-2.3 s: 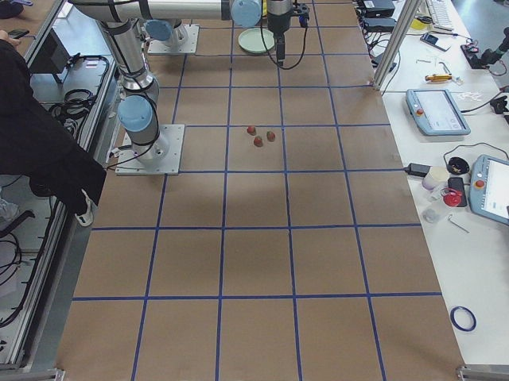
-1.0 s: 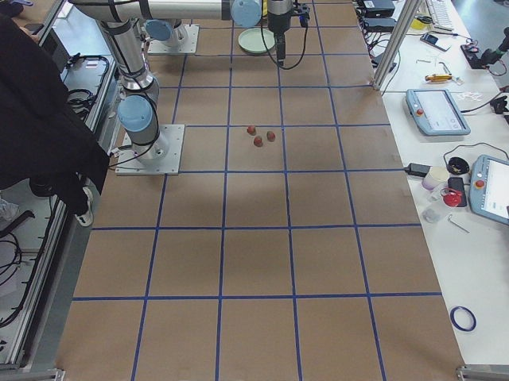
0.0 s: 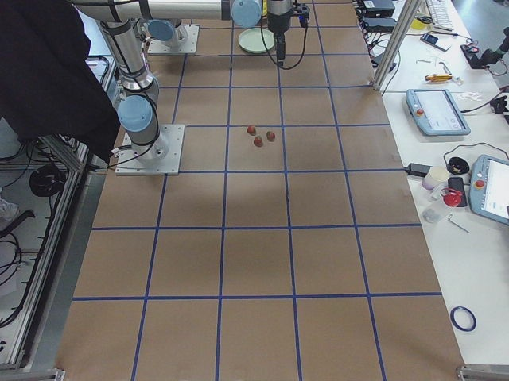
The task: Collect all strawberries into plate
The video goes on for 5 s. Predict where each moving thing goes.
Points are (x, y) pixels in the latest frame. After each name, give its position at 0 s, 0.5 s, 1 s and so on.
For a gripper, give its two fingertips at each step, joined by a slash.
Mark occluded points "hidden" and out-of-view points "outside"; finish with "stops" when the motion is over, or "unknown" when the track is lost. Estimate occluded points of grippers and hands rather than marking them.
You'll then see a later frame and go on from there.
red strawberry: (271, 137) (271, 137) (271, 137) (271, 137) (271, 137) (271, 137) (271, 137) (271, 137) (273, 130) (274, 125) hidden
robot's right gripper: (278, 51)/(280, 66) (278, 51)/(280, 66) (279, 60)/(281, 75) (278, 93)/(280, 108) (272, 114)/(277, 129) (270, 121)/(274, 137) (269, 126)/(272, 141) (268, 130)/(270, 141) (270, 132)/(271, 138) (272, 115)/(273, 121) (271, 84)/(271, 89)

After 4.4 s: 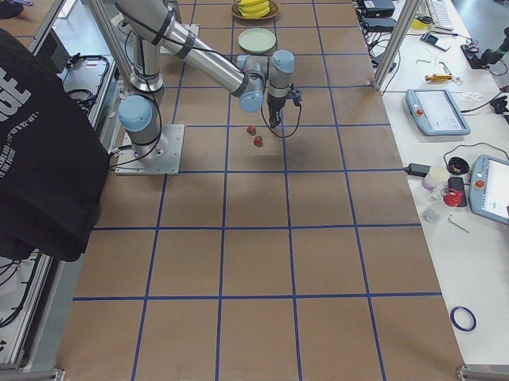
red strawberry: (274, 125) hidden hidden hidden hidden hidden (256, 73) hidden hidden hidden hidden
robot's right gripper: (272, 123)/(273, 128) (272, 92)/(272, 98) (269, 70)/(269, 75) (261, 68)/(261, 73) (254, 71)/(253, 77) (259, 62)/(258, 74) (278, 64)/(275, 77) (285, 76)/(283, 90) (273, 98)/(272, 112) (259, 120)/(259, 135) (252, 134)/(252, 150)

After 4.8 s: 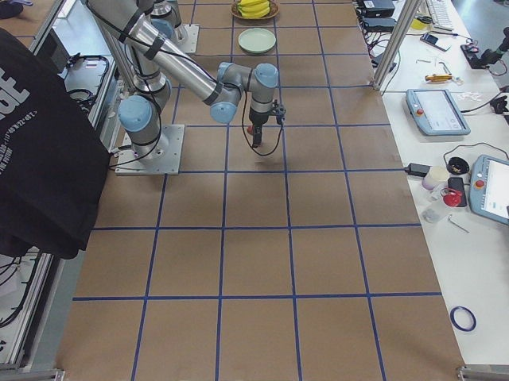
red strawberry: (258, 141) (258, 141) (258, 141) (258, 141) (258, 141) (264, 132) (268, 124) hidden hidden hidden hidden
robot's right gripper: (255, 131)/(255, 146) (252, 135)/(252, 151) (255, 133)/(256, 150) (254, 137)/(255, 150) (256, 141)/(256, 146) (262, 137)/(262, 142) (268, 112)/(268, 117) (265, 84)/(264, 89) (260, 75)/(259, 79) (259, 70)/(256, 82) (261, 72)/(258, 86)

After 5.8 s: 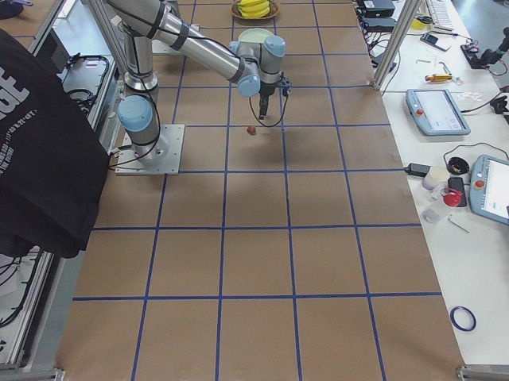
red strawberry: (251, 130) (251, 130) (251, 130) (251, 130) (253, 122) (257, 100) hidden hidden hidden hidden hidden
robot's right gripper: (262, 105)/(261, 118) (253, 117)/(253, 131) (250, 121)/(251, 134) (249, 125)/(249, 135) (251, 127)/(251, 131) (261, 103)/(260, 108) (255, 73)/(254, 79) (252, 60)/(251, 65) (255, 59)/(254, 64) (256, 57)/(255, 63) (257, 54)/(254, 65)

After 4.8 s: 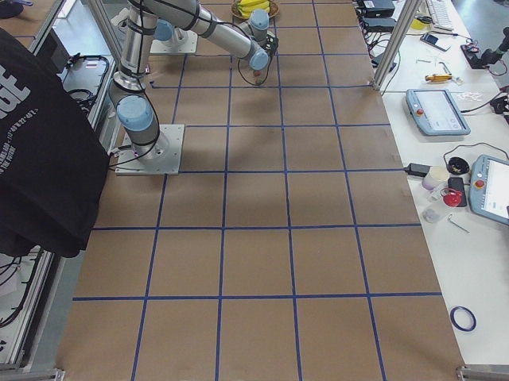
robot's left gripper: outside outside outside outside outside outside/(276, 2) outside/(276, 1) outside/(275, 1) outside/(276, 3) (274, 3)/(276, 13) (267, 20)/(274, 29)
robot's right gripper: (256, 58)/(254, 64) (259, 50)/(255, 65) (263, 47)/(259, 61) (274, 59)/(269, 72) (278, 73)/(278, 87) (272, 56)/(272, 71) (279, 49)/(278, 66) (279, 51)/(279, 67) stops

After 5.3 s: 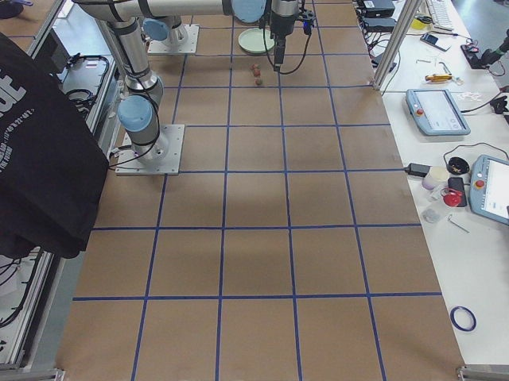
robot's left gripper: (262, 29)/(272, 38) (253, 40)/(267, 48) (247, 49)/(263, 54) (248, 57)/(265, 62) (249, 63)/(265, 68) (247, 66)/(263, 70) (249, 68)/(260, 71) (254, 68)/(257, 69) (256, 62)/(259, 63) (260, 48)/(263, 49) (257, 36)/(260, 37)

